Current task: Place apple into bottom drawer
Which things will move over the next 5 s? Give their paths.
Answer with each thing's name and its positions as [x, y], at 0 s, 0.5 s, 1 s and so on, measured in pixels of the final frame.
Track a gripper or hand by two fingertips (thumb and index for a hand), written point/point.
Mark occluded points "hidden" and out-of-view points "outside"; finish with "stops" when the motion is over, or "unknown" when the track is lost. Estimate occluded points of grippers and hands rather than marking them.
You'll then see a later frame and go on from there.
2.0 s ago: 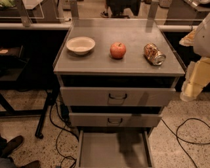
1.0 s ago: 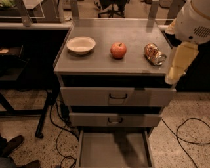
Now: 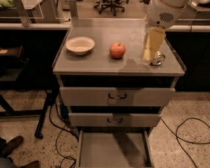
robot gripper: [146, 63]/[144, 22] [134, 57]/[134, 23] [122, 52]/[123, 24] [115, 51]/[117, 27] [116, 54]/[119, 32] [116, 56]/[119, 35] [116, 58]/[119, 37] [115, 60]/[118, 40] [115, 60]/[118, 41] [114, 59]/[118, 44] [114, 57]/[117, 46]

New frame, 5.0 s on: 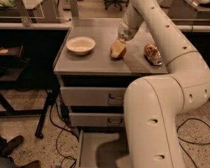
red apple: [118, 51] [119, 48] [123, 40] [125, 42] [126, 47] [128, 56] [128, 68] [121, 95] [118, 108] [117, 114] [116, 125]
robot gripper: [114, 57]/[117, 46] [115, 54]/[118, 43] [119, 47]/[121, 35] [119, 51]/[121, 38] [121, 56]/[123, 42] [122, 65]/[124, 51] [121, 78]/[124, 63] [114, 103]/[117, 90] [111, 115]/[114, 103] [110, 122]/[113, 110] [110, 131]/[113, 120]

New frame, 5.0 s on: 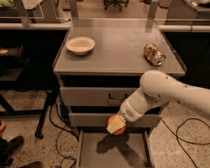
red apple: [116, 125] [115, 128] [114, 134] [115, 143] [116, 147] [114, 149] [112, 151] [111, 152] [110, 153] stops
robot gripper: [110, 131]/[113, 120] [109, 134]/[112, 124] [107, 138]/[110, 130] [109, 145]/[111, 138] [109, 148]/[111, 142] [108, 150]/[110, 144] [106, 150]/[108, 145] [105, 151]/[107, 147] [104, 151]/[106, 148] stops

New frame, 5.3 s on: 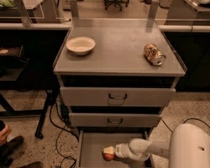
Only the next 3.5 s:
human hand: [6, 127]/[8, 125] [8, 131]/[10, 128] [9, 134]/[12, 131] [9, 134]/[12, 131] [10, 134]/[13, 130] [8, 131]/[10, 127] outside outside

